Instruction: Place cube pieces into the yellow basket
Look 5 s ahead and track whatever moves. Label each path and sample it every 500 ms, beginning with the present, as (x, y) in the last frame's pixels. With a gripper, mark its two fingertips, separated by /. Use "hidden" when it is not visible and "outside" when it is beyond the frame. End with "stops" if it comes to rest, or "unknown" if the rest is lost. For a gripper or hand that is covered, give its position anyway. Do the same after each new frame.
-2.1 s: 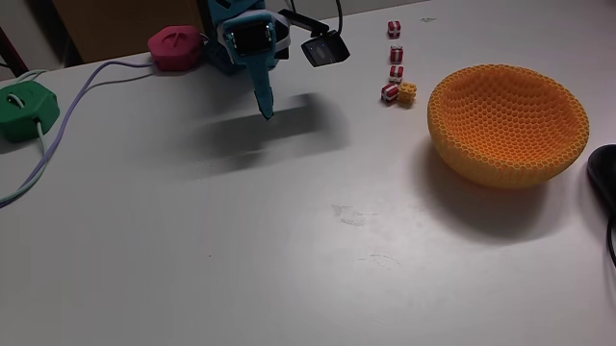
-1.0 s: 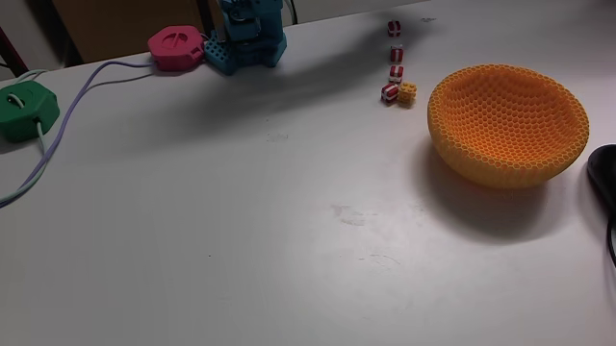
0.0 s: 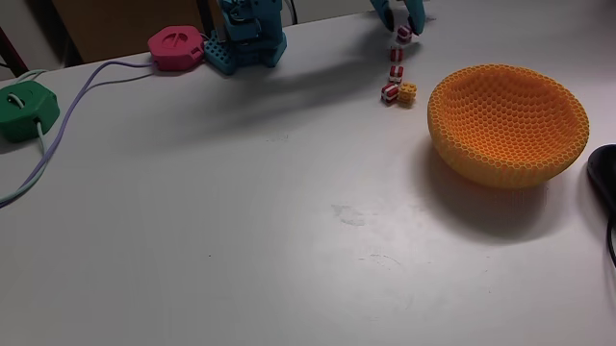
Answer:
red and white cube: (404, 34) (403, 33) (406, 28) hidden hidden (497, 138) (492, 141) stops
red and white cube: (397, 54) (397, 54) (397, 54) (397, 54) (397, 54) (397, 54) (397, 54) hidden hidden (444, 0) (490, 17)
blue robot gripper: (419, 35)/(392, 31) (414, 37)/(392, 34) (417, 32)/(398, 29) outside outside (459, 12)/(424, 6) (425, 37)/(404, 23) (406, 61)/(397, 45) (414, 47)/(407, 36) (440, 18)/(430, 11) (508, 18)/(483, 19)

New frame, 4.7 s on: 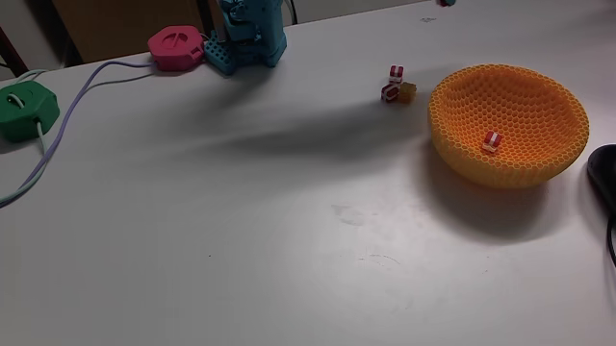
red and white cube: (444, 0) (522, 28) (506, 93) (493, 145) stops
yellow cube: (407, 93) (407, 93) (407, 93) (407, 93) (407, 92) (407, 89) (409, 85) (408, 86) (407, 85) (408, 83) (427, 58)
blue robot gripper: (450, 6)/(439, 1) (547, 26)/(513, 32) (476, 37)/(446, 32) (418, 53)/(391, 40) (408, 81)/(385, 70) (407, 82)/(387, 72) (414, 75)/(397, 64) (415, 82)/(400, 69) (417, 90)/(403, 76) (415, 93)/(404, 78) (433, 68)/(422, 57)

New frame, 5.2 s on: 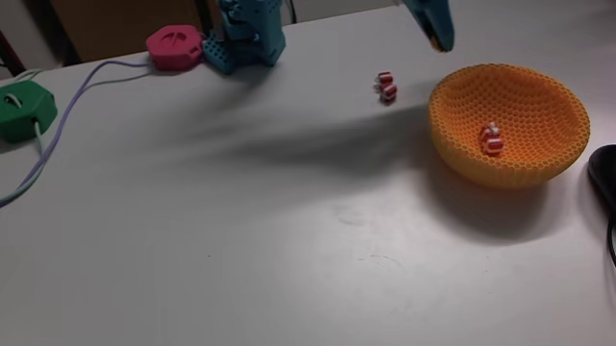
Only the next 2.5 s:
yellow cube: (439, 42) (468, 96) (497, 149) stops
blue robot gripper: (448, 51)/(434, 42) (423, 58)/(412, 46) (398, 65)/(391, 49) (389, 72)/(384, 56) (381, 78)/(378, 62) (376, 82)/(374, 66)

